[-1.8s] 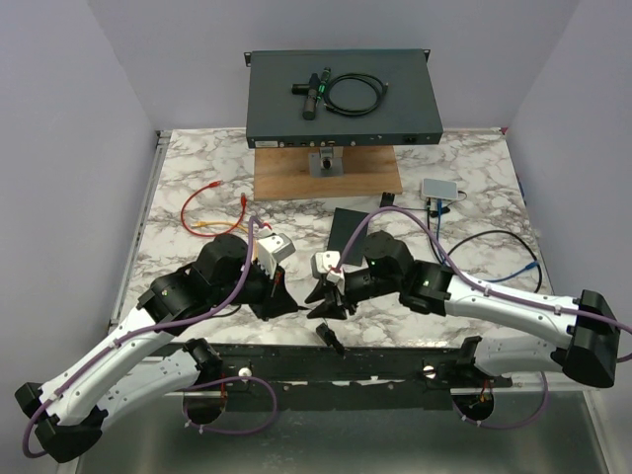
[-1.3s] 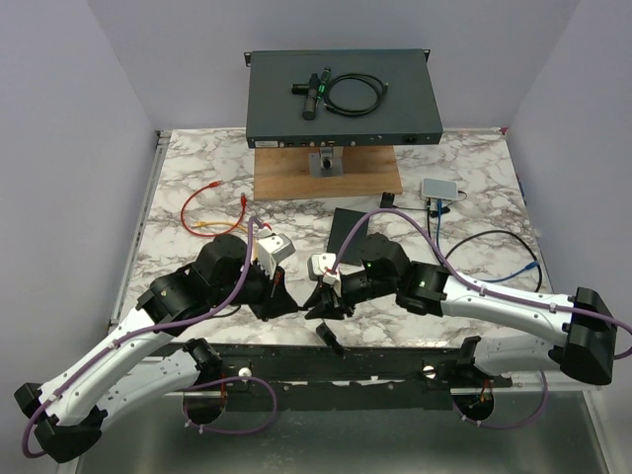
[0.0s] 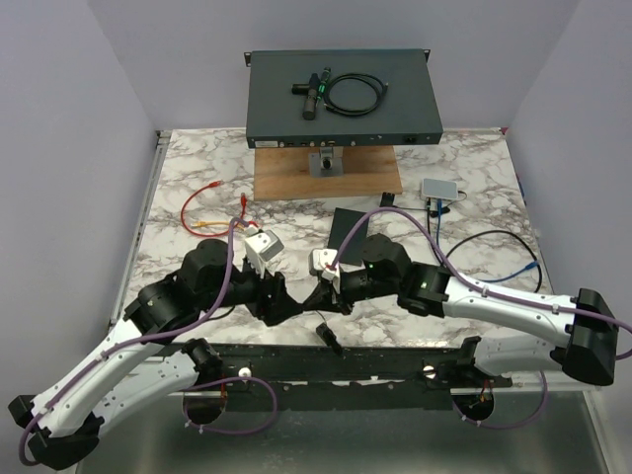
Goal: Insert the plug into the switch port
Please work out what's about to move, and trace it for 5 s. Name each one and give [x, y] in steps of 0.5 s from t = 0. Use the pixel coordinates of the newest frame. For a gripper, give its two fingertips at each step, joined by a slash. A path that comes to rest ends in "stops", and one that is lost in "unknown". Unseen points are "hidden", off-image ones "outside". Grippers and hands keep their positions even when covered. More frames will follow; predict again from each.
black power adapter with cord and barrel plug: [329, 335] [335, 328] [347, 314] [380, 280] [393, 279] [380, 291] stops
robot's left gripper: [288, 291]/[303, 308] [283, 268]/[311, 284] [305, 251]/[335, 261] [338, 222]/[368, 232] [383, 210]/[393, 215] [383, 219]/[383, 219] [374, 221]/[374, 221] [374, 221]/[374, 221] [375, 211]/[375, 211] [378, 213]/[378, 213] [360, 204]/[360, 204]
robot's right gripper: [304, 307]/[304, 307] [332, 282]/[332, 282] [365, 256]/[365, 256] [392, 236]/[392, 236] [396, 239]/[396, 239] [396, 242]/[396, 242] [394, 244]/[394, 244] stops

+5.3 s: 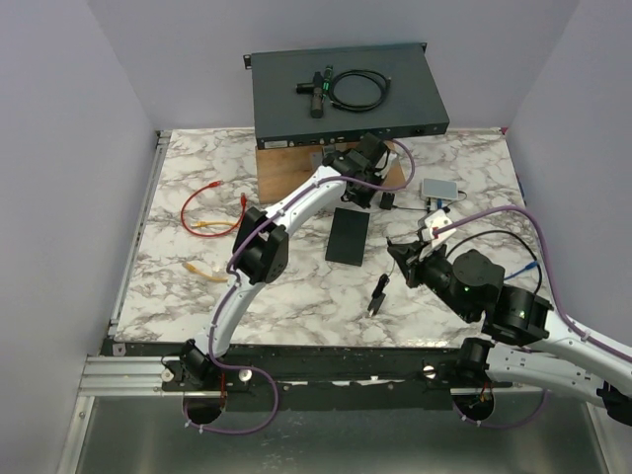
black power adapter with cord and barrel plug: [379, 292] [378, 294] [378, 294] [378, 294] [378, 294] [378, 294] [378, 294] [377, 296] [372, 299] [369, 293] [372, 266]
small flat black network switch: [348, 236] [348, 236] [348, 236] [348, 236] [347, 236] [347, 236] [347, 236] [340, 226] stops
robot's left gripper: [362, 204]/[362, 204] [351, 217]/[351, 217] [357, 220]/[357, 220] [367, 220]/[367, 220] [380, 230]/[380, 230] [377, 243]/[377, 243] [369, 257]/[369, 257] [335, 262]/[335, 262] [298, 261]/[298, 261] [292, 270]/[292, 270] [295, 268]/[295, 268]
robot's right gripper: [390, 245]/[390, 245] [388, 246]/[388, 246] [387, 247]/[387, 247] [387, 247]/[387, 247] [388, 247]/[388, 247] [387, 247]/[387, 247] [387, 248]/[387, 248] [384, 249]/[384, 249] [370, 249]/[370, 249] [373, 225]/[373, 225] [366, 204]/[366, 204]

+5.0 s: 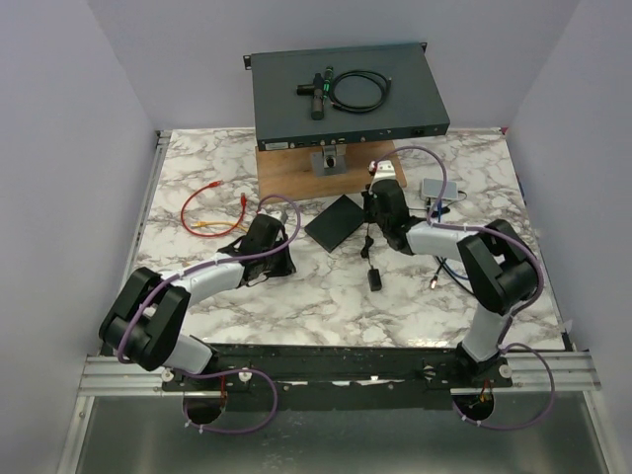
black power adapter with cord and barrel plug: [372, 266] [374, 262] [379, 275] [382, 288] [370, 271] [369, 266] [376, 270] [384, 276] [382, 274] [382, 278] [389, 288]
small flat black network switch: [337, 223] [337, 223] [325, 233] [305, 243] [300, 244] [297, 249] [296, 255] [291, 254] [288, 253] [297, 257] [311, 263]
robot's left gripper: [295, 268]/[295, 268] [294, 270]/[294, 270] [287, 265]/[287, 265] [277, 262]/[277, 262] [280, 265]/[280, 265] [283, 268]/[283, 268] [281, 279]/[281, 279] [277, 271]/[277, 271] [272, 268]/[272, 268] [274, 257]/[274, 256] [285, 257]/[285, 257]
robot's right gripper: [366, 204]/[366, 204] [363, 204]/[363, 204] [356, 224]/[356, 224] [333, 245]/[333, 245] [331, 215]/[331, 215] [314, 218]/[314, 218] [318, 233]/[318, 233] [325, 254]/[325, 254] [327, 238]/[327, 238] [315, 243]/[315, 243] [324, 251]/[324, 251]

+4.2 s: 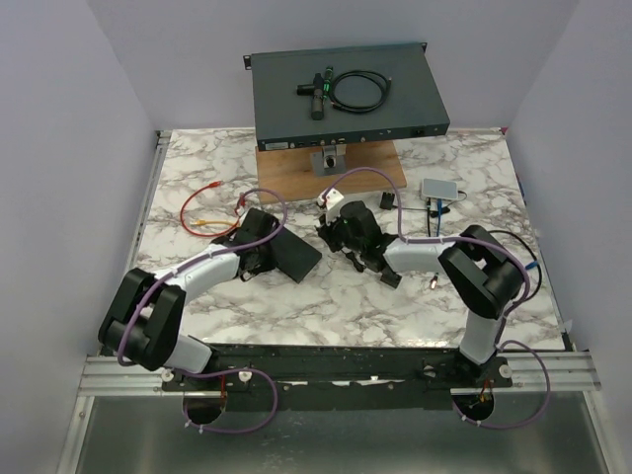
black power adapter with cord and barrel plug: [378, 272] [385, 282] [392, 293] [398, 300] [402, 295] [413, 299] stops
small flat black network switch: [288, 253] [302, 259] [317, 265] [328, 271] stops
robot's left gripper: [271, 265]/[271, 265] [274, 257]/[274, 257] [296, 261]/[296, 261] [310, 266]/[310, 266] [317, 248]/[317, 248] [306, 246]/[306, 246] [309, 250]/[309, 250] [311, 254]/[311, 254] stops
robot's right gripper: [319, 233]/[319, 233] [315, 244]/[315, 244] [336, 259]/[336, 259] [354, 278]/[354, 278] [358, 254]/[358, 254] [371, 261]/[371, 261] [364, 267]/[364, 267] [361, 263]/[361, 263] [361, 260]/[361, 260] [360, 262]/[360, 262] [358, 255]/[358, 255]

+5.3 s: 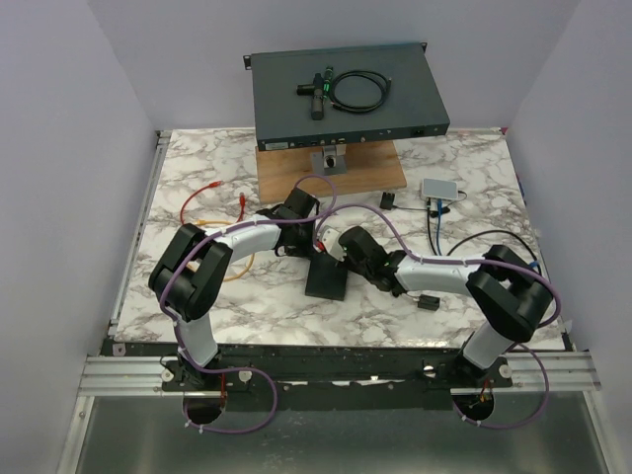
black power adapter with cord and barrel plug: [416, 298] [416, 298] [416, 298] [416, 298] [416, 298] [415, 299] [412, 297] [410, 294] [409, 292] [408, 291] [405, 287]
robot's right gripper: [360, 254]/[360, 254] [359, 255]/[359, 255] [358, 259]/[358, 259] [358, 258]/[358, 258] [356, 258]/[356, 258] [355, 257]/[355, 257] [353, 254]/[353, 254] [351, 253]/[351, 253] [349, 252]/[349, 252] [348, 252]/[348, 252] [343, 249]/[343, 249]

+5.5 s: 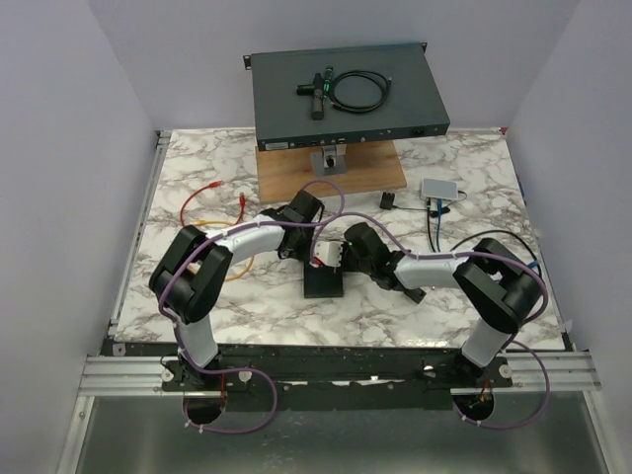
robot's left gripper: [302, 258]/[302, 258] [298, 253]/[298, 253] [297, 251]/[297, 251] [300, 252]/[301, 252] [295, 251]/[304, 251] [297, 210]/[316, 209] [290, 181]/[315, 178] [295, 209]/[315, 210] [292, 223]/[310, 223] [289, 252]/[302, 252] [289, 273]/[289, 273]
robot's right gripper: [343, 251]/[343, 251] [334, 246]/[336, 238] [343, 226]/[356, 213] [338, 244]/[366, 224] [342, 253]/[370, 238] [342, 261]/[368, 246] [342, 266]/[368, 251] [341, 268]/[367, 254] [338, 275]/[365, 264] [333, 279]/[359, 274] [343, 266]/[343, 266]

